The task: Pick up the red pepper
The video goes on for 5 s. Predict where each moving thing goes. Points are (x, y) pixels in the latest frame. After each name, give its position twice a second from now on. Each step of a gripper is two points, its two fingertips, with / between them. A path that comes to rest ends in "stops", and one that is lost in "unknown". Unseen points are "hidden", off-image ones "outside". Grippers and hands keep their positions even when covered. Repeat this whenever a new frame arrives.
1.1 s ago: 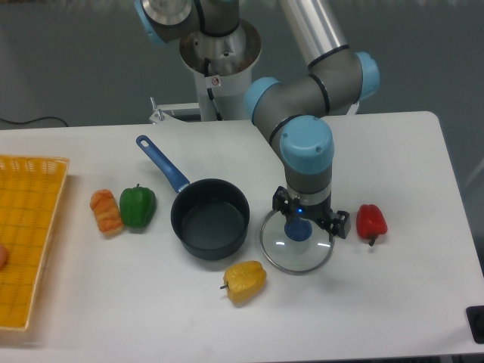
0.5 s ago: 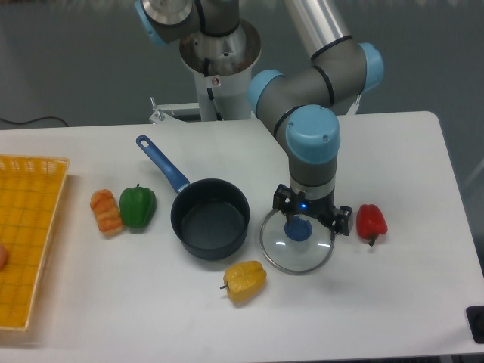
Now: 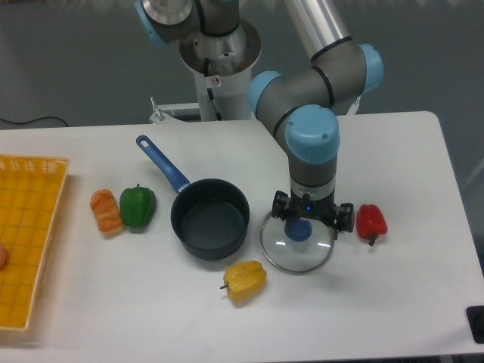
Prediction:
gripper: (335, 235)/(292, 227) (341, 239)/(297, 236) (392, 214)/(351, 220) (404, 207)/(365, 215) (403, 209)/(364, 217) (399, 213)/(360, 220) (393, 218)/(355, 225) (392, 220)/(355, 227) (386, 222)/(358, 227) (384, 223)/(361, 227) (386, 217)/(361, 218)

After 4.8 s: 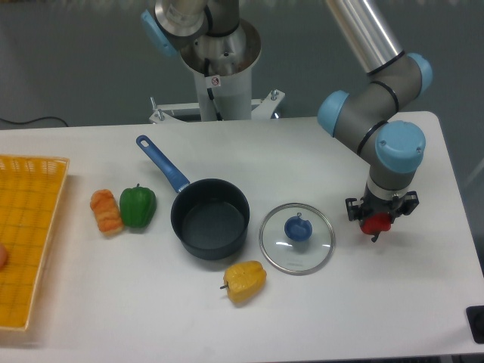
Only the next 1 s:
red pepper: (375, 221) (367, 211) (353, 202)
gripper: (387, 220)/(363, 223) (381, 212)/(355, 211) (365, 204)/(339, 197)

